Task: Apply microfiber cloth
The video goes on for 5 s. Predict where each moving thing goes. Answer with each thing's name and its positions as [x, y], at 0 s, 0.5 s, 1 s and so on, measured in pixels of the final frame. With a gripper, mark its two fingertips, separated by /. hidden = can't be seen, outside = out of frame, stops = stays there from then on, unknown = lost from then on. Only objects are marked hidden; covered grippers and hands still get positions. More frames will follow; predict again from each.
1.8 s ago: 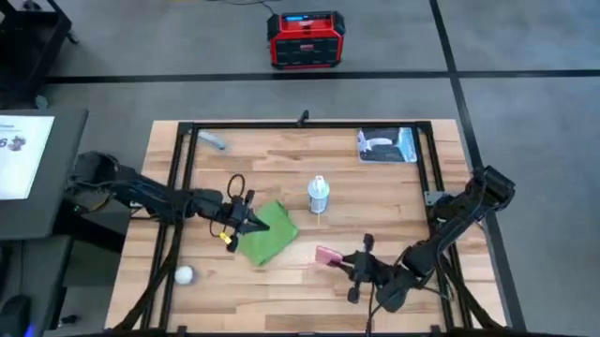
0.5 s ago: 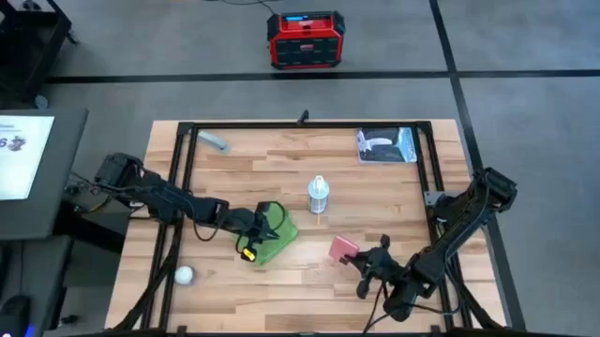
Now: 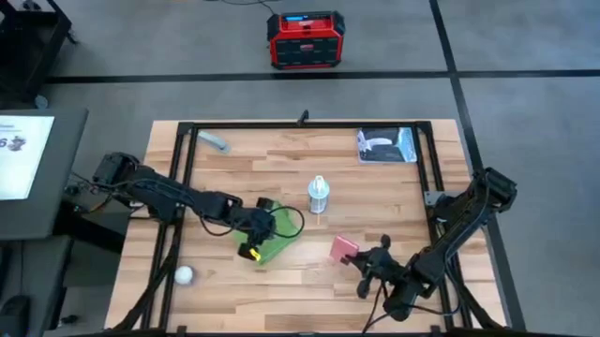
green microfiber cloth: [267, 233] [268, 232] [283, 242] [298, 253] [309, 250] [314, 249] [312, 254] [309, 257] [309, 248] [314, 241] [316, 236]
smartphone in pink case: [344, 250] [345, 252] [340, 260] [335, 268] [327, 266] [323, 262] [325, 257] [327, 251] [328, 250] [321, 257] [316, 258]
left gripper: [276, 226]/[268, 242] [266, 230]/[264, 234] [280, 237]/[278, 241] [294, 243]/[293, 248] [301, 245]/[299, 251] [303, 247]/[301, 253] [301, 248]/[299, 255] [300, 248]/[297, 254] [299, 242]/[297, 247] [304, 242]/[302, 246] [304, 243]/[302, 248]
right gripper: [340, 260]/[345, 255] [342, 262]/[347, 256] [337, 268]/[341, 263] [331, 275]/[335, 270] [325, 271]/[329, 267] [322, 266]/[326, 261] [324, 261]/[328, 256] [326, 256]/[330, 251] [324, 254]/[328, 250] [318, 262]/[322, 258] [314, 263]/[318, 258]

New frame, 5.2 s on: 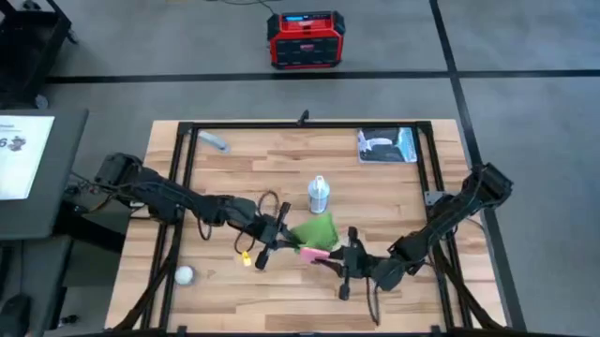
green microfiber cloth: [315, 234] [304, 230] [293, 227] [284, 223] [283, 219] [282, 215] stops
smartphone in pink case: [316, 256] [332, 249] [347, 243] [360, 237] [361, 232] [362, 227] [361, 227] [362, 232] [354, 226] stops
left gripper: [302, 243]/[300, 248] [293, 234]/[291, 239] [284, 225]/[282, 229] [276, 216]/[275, 221] [275, 212]/[274, 216] [274, 207]/[273, 212] [274, 201]/[274, 211] [275, 196]/[275, 207] [273, 193]/[273, 203] [273, 202]/[270, 213] [267, 210]/[265, 217]
right gripper: [314, 260]/[318, 256] [329, 253]/[333, 248] [344, 245]/[348, 241] [356, 238]/[360, 234] [357, 235]/[362, 231] [358, 233]/[363, 228] [358, 232]/[363, 227] [358, 237]/[364, 233] [350, 233]/[355, 227] stops

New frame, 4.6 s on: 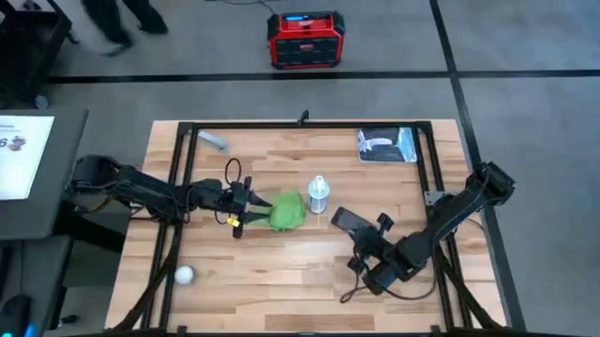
left gripper: [273, 205]/[270, 216] [266, 211]/[264, 218] [259, 217]/[258, 219] [247, 212]/[247, 214] [224, 194]/[223, 197] [225, 191]/[224, 194] [226, 189]/[226, 191] [227, 190]/[227, 192] [233, 194]/[233, 196] [236, 198]/[236, 200] [236, 198]/[236, 201]
right gripper: [351, 233]/[355, 227] [347, 230]/[352, 225] [344, 227]/[348, 222] [337, 216]/[338, 209] [343, 193]/[344, 190] [356, 188]/[356, 185] [369, 183]/[369, 181] [376, 180]/[377, 177] stops

